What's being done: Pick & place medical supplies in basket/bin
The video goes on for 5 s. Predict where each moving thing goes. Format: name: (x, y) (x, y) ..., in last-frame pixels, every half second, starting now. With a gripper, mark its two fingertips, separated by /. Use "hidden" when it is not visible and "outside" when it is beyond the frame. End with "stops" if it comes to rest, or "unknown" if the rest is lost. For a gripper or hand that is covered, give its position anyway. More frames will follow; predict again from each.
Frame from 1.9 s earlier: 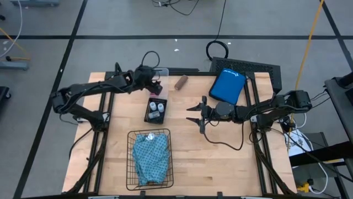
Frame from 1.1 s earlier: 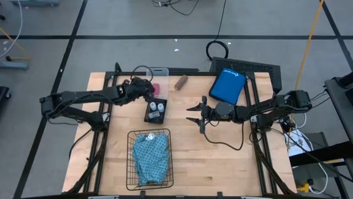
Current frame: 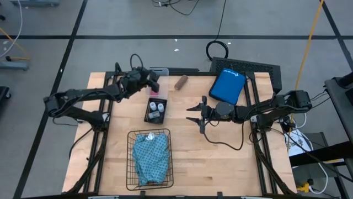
brown bandage roll: (181, 82) (181, 82) (181, 82) (181, 82) (190, 93) hidden (217, 118) (225, 127) (223, 130) hidden hidden
robot's left gripper: (152, 70)/(159, 75) (154, 79)/(160, 85) (157, 83)/(162, 90) stops
robot's right gripper: (186, 117)/(186, 110) (186, 110)/(188, 103) (181, 86)/(184, 81) (177, 75)/(180, 71) (194, 96)/(195, 93) (201, 114)/(201, 110) (220, 110)/(220, 103) (228, 122)/(227, 113) (224, 125)/(223, 118) (229, 132)/(229, 124) (230, 132)/(229, 126)

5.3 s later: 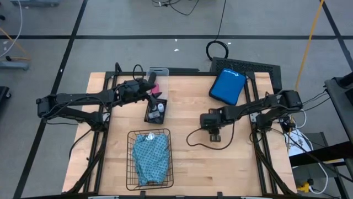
brown bandage roll: hidden hidden (180, 109) (179, 110) (179, 111) (172, 99) (167, 92) (164, 85) (160, 79) (161, 81) (164, 84)
robot's left gripper: (156, 86)/(162, 92) (164, 92)/(167, 100) (176, 105)/(177, 116) (181, 104)/(181, 115) (183, 104)/(183, 113) (178, 99)/(179, 102) (163, 76)/(165, 78) (162, 76)/(164, 77) (161, 77)/(163, 78) (159, 77)/(164, 79) (159, 77)/(166, 81)
robot's right gripper: (210, 131)/(210, 127) (180, 117)/(180, 113) (176, 111)/(176, 107) (175, 115)/(175, 111) (175, 114)/(175, 110) (178, 112)/(179, 107) (188, 111)/(189, 107) (191, 110)/(192, 106) stops

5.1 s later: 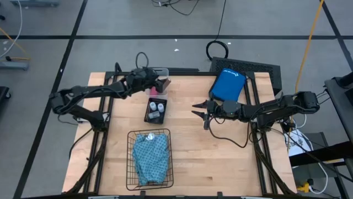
robot's left gripper: (159, 76)/(166, 80) (167, 83)/(173, 87) (169, 83)/(175, 86) (170, 81)/(176, 84) (169, 79)/(176, 83) (142, 82)/(146, 89) (126, 87)/(129, 96) (135, 96)/(137, 104) (137, 98)/(139, 105) (138, 102)/(139, 110) (138, 100)/(140, 109)
robot's right gripper: (191, 110)/(192, 106) (191, 110)/(192, 105) (191, 110)/(192, 105) (191, 110)/(192, 106) (191, 110)/(192, 106) (193, 110)/(194, 106) (207, 106)/(208, 102) (216, 103)/(217, 99) (217, 107)/(218, 103) (221, 104)/(222, 100) (220, 106)/(221, 102)

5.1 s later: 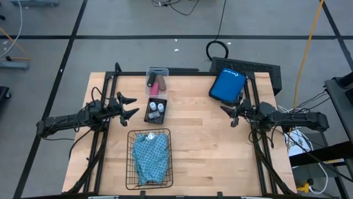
robot's right gripper: (220, 107)/(221, 103) (219, 117)/(218, 112) stops

